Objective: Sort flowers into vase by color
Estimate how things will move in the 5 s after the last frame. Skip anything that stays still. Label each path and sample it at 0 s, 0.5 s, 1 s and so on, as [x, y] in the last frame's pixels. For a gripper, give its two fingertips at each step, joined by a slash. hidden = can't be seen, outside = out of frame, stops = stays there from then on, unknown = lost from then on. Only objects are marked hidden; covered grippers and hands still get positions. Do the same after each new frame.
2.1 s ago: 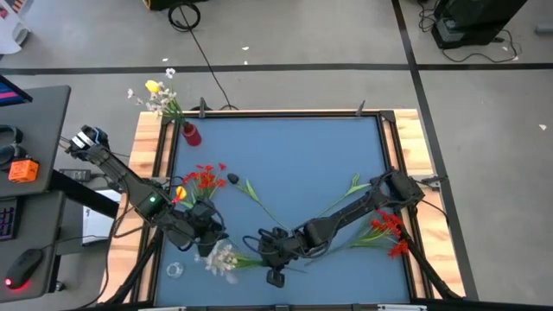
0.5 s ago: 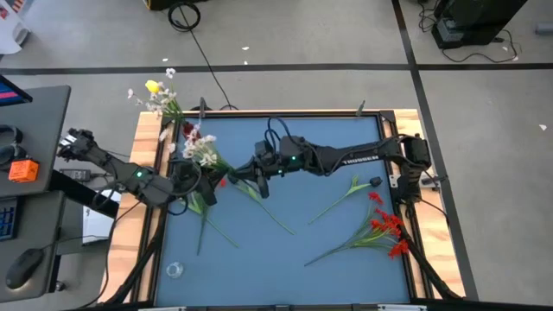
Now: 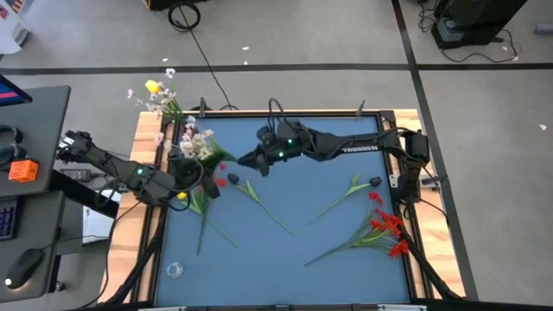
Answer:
white flower bunch: [200, 149] [176, 106] [175, 98] [172, 91] [170, 87] [169, 88] [169, 90] [171, 93] [172, 96] stops
yellow tulip: [168, 107] [168, 107] [168, 107] [168, 107] [168, 107] [168, 107] [174, 107] [181, 107] [189, 106] stops
robot's left gripper: [222, 153]/[223, 154] [195, 113]/[196, 114] [192, 106]/[193, 107] [180, 100]/[181, 100] [179, 95]/[180, 95] [174, 97]/[175, 98] [176, 97]/[177, 97] [173, 101]/[174, 101] [179, 105]/[182, 106] [172, 110]/[182, 112] [162, 113]/[178, 118]
robot's right gripper: [239, 162]/[240, 160] [246, 159]/[248, 158] [252, 155]/[252, 153] [257, 137]/[258, 136] [259, 129]/[261, 128] stops

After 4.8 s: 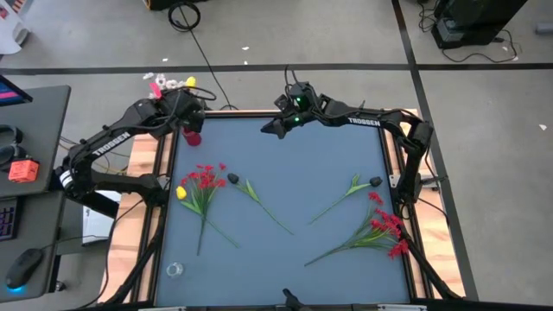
robot's left gripper: [169, 110]/[183, 113] [159, 117]/[177, 122] [189, 134]/[204, 138] [212, 177]/[225, 179] [208, 203]/[220, 205] [198, 204]/[209, 209] [202, 203]/[211, 211] stops
robot's right gripper: [261, 131]/[263, 129] [264, 141]/[266, 140] [266, 152]/[269, 151] [281, 160]/[283, 158] [275, 178]/[278, 175] [249, 205]/[251, 200] [245, 235]/[247, 228] [231, 251]/[232, 243] [235, 248]/[236, 237] [238, 242]/[239, 234] [254, 240]/[254, 240]

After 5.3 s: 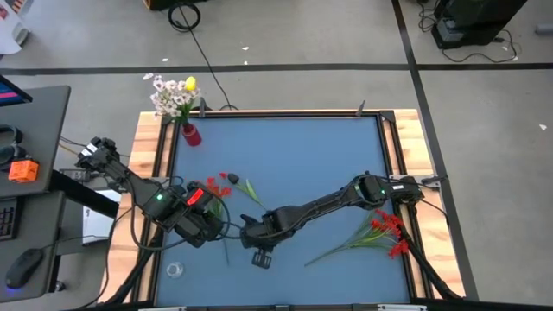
yellow tulip: hidden hidden hidden hidden hidden [213, 244] [200, 247] [189, 207] [188, 168] [199, 147] [216, 140]
robot's left gripper: [203, 207]/[213, 215] [204, 208]/[213, 216] [204, 208]/[213, 216] [202, 207]/[211, 216] [199, 203]/[208, 211] [198, 192]/[205, 200] [197, 183]/[204, 191] [192, 163]/[199, 168] [186, 146]/[192, 150] [190, 153]/[197, 157] [206, 169]/[215, 173]
robot's right gripper: [262, 246]/[262, 245] [243, 249]/[247, 238] [241, 242]/[243, 236] [244, 241]/[245, 241] [229, 235]/[229, 235] [229, 237]/[229, 237] [234, 245]/[234, 245] [224, 218]/[224, 218] [210, 166]/[210, 166] [226, 159]/[226, 159] [249, 154]/[249, 154]

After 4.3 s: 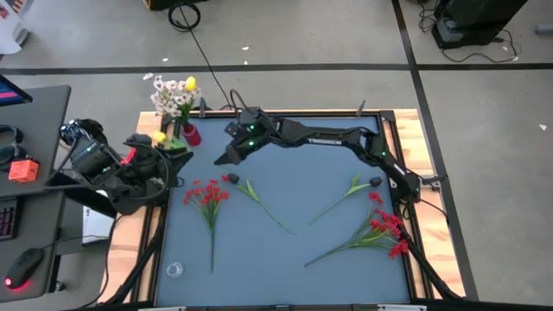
yellow tulip: [192, 150] [209, 143] [226, 135] [227, 139] [223, 144] [212, 145] [191, 136] [177, 124] [181, 109] [179, 102] [183, 103]
robot's left gripper: [187, 148]/[193, 153] [199, 164]/[207, 168] [213, 168]/[222, 170] [226, 153]/[236, 157] [225, 140]/[232, 143] [224, 141]/[225, 142] [185, 126]/[186, 127] [174, 115]/[175, 115] [179, 105]/[180, 105] [175, 100]/[176, 100] [186, 100]/[187, 100]
robot's right gripper: [215, 162]/[215, 162] [241, 157]/[241, 157] [256, 154]/[256, 154] [256, 158]/[256, 158] [255, 162]/[255, 162] [259, 159]/[258, 156] [264, 154]/[265, 151] [267, 140]/[268, 138] [270, 129]/[272, 127] [270, 131]/[271, 129] [270, 134]/[271, 131]

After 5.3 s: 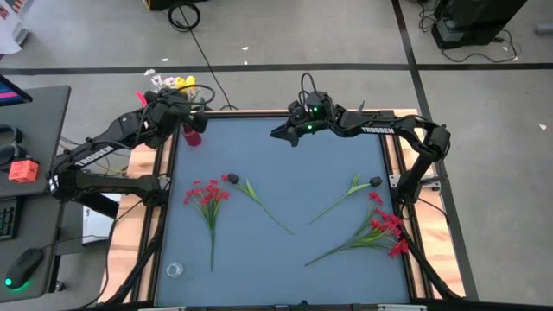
white flower bunch: [175, 101] [175, 101] [175, 103] [176, 101] [176, 101] [180, 103] [183, 104] [185, 105] stops
yellow tulip: [185, 104] [184, 107] [185, 108] [185, 108] [187, 110] [191, 112] [196, 114] [199, 116] [203, 118] stops
red vase: [191, 134] [191, 134] [192, 135] [194, 136] [195, 136] [200, 139] [203, 140] stops
white flower bunch: [176, 108] [176, 108] [176, 108] [175, 107] [174, 107] [177, 109] [180, 110] [183, 111] stops
yellow tulip: [189, 106] [189, 107] [189, 110] [193, 113] [193, 114] [196, 113] [200, 113] [202, 114] stops
robot's left gripper: [186, 100]/[187, 100] [182, 106]/[183, 106] [185, 109]/[186, 109] [182, 104]/[183, 105] [188, 112]/[188, 112] [190, 110]/[190, 110] [199, 116]/[199, 116] [201, 117]/[207, 118] [197, 113]/[207, 117] [193, 112]/[203, 117] [217, 139]/[223, 143]
robot's right gripper: [270, 135]/[272, 133] [271, 137]/[272, 134] [270, 142]/[271, 139] [271, 148]/[272, 145] [272, 150]/[273, 147] [273, 150]/[274, 147] [273, 151]/[274, 148] [274, 152]/[275, 149] [274, 152]/[275, 148] [279, 156]/[283, 154] [308, 180]/[312, 177]

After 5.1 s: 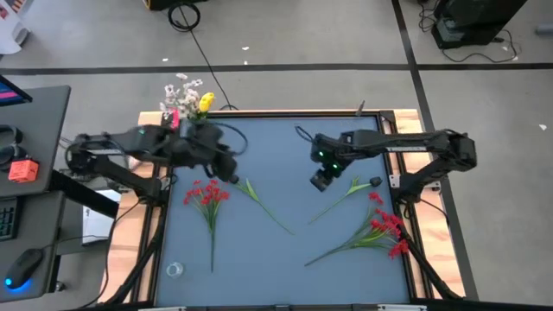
red flower bunch: [367, 236] [367, 236] [367, 236] [367, 236] [367, 236] [367, 236] [365, 235] [355, 248] [330, 259] [319, 261] [312, 256]
robot's left gripper: [228, 146]/[234, 151] [257, 183]/[262, 189] [248, 205]/[252, 212] [247, 222]/[250, 230] [251, 222]/[255, 230] [256, 209]/[260, 218] [252, 202]/[258, 216] [247, 203]/[251, 214] [248, 216]/[250, 228] [270, 225]/[268, 245] [277, 229]/[275, 244]
robot's right gripper: [318, 183]/[322, 179] [336, 214]/[341, 211] [344, 253]/[349, 249] [371, 269]/[372, 261] [375, 264]/[372, 248] [363, 249]/[357, 231] [360, 247]/[359, 232] [348, 252]/[348, 251] [318, 260]/[318, 260] [307, 261]/[308, 262] [295, 251]/[295, 251]

